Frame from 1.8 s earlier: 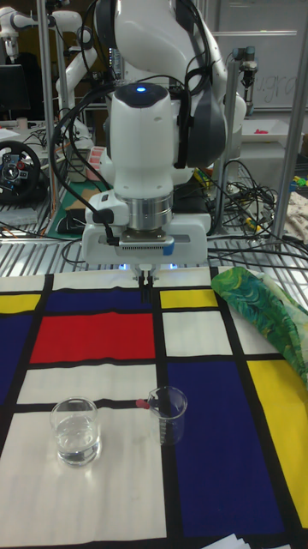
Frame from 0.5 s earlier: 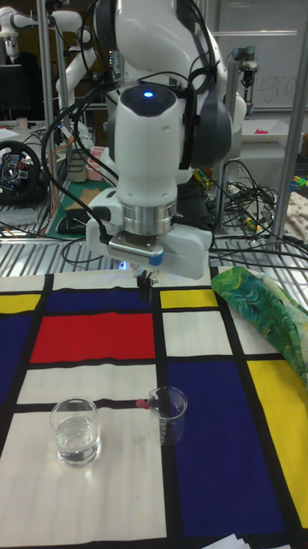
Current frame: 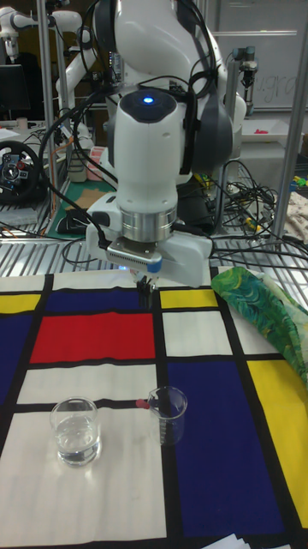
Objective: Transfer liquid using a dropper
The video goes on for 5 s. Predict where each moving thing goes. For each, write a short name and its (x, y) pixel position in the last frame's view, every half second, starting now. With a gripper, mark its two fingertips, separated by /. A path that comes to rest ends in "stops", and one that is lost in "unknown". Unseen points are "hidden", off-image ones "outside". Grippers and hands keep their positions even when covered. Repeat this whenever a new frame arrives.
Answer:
robot gripper: (142, 307)/(147, 308) (142, 312)/(146, 313) (142, 317)/(146, 318) (141, 322)/(146, 323) (141, 322)/(146, 324) (141, 323)/(146, 324) (141, 323)/(146, 325) (142, 324)/(146, 326) (143, 327)/(147, 328) (144, 329)/(148, 330) (145, 331)/(149, 332)

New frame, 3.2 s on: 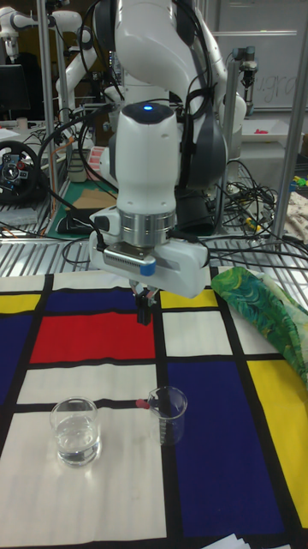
robot gripper: (141, 323)/(146, 325) (142, 325)/(147, 327) (143, 327)/(148, 329) (144, 329)/(148, 331) (145, 331)/(149, 333) (146, 333)/(150, 335) (147, 335)/(151, 337) (148, 337)/(152, 339) (149, 340)/(153, 341) (150, 342)/(154, 343) (150, 344)/(155, 345)

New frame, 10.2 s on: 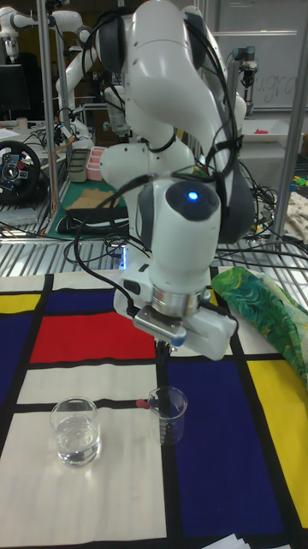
robot gripper: (160, 365)/(164, 367) (160, 366)/(164, 368) (156, 361)/(160, 363) (151, 355)/(155, 357) (144, 353)/(148, 354) (130, 364)/(134, 366) (121, 371)/(129, 374) (120, 372)/(136, 379) (119, 372)/(143, 384) (118, 373)/(151, 389) (116, 374)/(158, 394)

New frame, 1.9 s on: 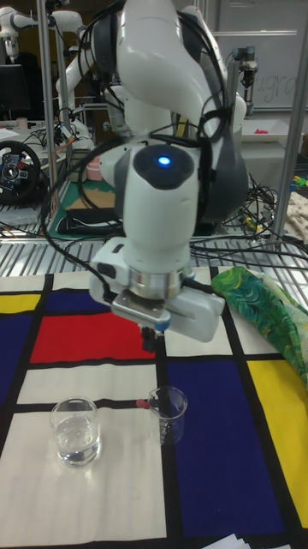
robot gripper: (146, 350)/(151, 352) (133, 362)/(137, 363) (122, 371)/(128, 373) (120, 371)/(135, 378) (119, 372)/(142, 383) (118, 373)/(149, 388) (117, 374)/(156, 393) (115, 374)/(164, 398) (118, 382)/(163, 413) (121, 385)/(163, 419) (124, 386)/(162, 419)

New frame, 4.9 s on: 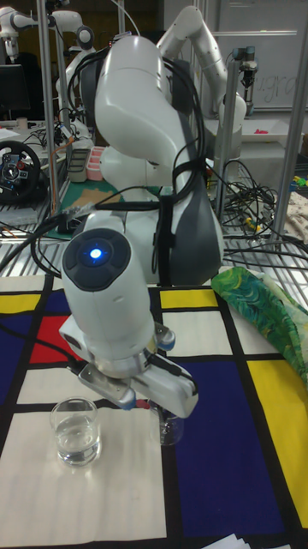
glass dropper with red bulb: (155, 415) (155, 415) (155, 415) (155, 415) (155, 415) (156, 415) (156, 415) (156, 415) (156, 415) (148, 397) (141, 378)
robot gripper: (124, 385)/(162, 420) (126, 388)/(160, 418) (128, 390)/(158, 417) (131, 392)/(156, 415) (133, 394)/(154, 414) (135, 397)/(152, 412) (138, 399)/(150, 411) (140, 401)/(148, 409) (142, 403)/(147, 408) (136, 385)/(141, 390) (129, 368)/(135, 372)

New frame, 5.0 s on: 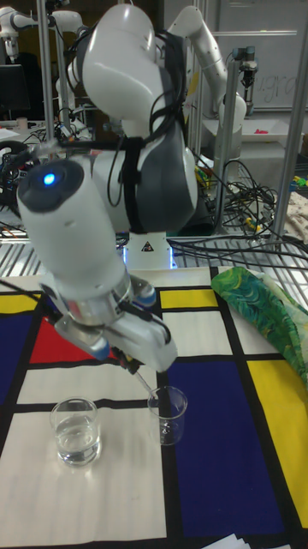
glass dropper with red bulb: (141, 378) (121, 375) (102, 372) (93, 369) (87, 371) (82, 375) (86, 381) (91, 386) (93, 391) (94, 398) (94, 405)
robot gripper: (129, 368)/(135, 372) (111, 363)/(118, 367) (92, 358)/(101, 362) (84, 354)/(95, 358) (78, 356)/(90, 360) (74, 362)/(86, 365) (78, 368)/(91, 372) (83, 375)/(95, 378) (85, 381)/(97, 384) (86, 390)/(98, 393) (88, 398)/(99, 401)

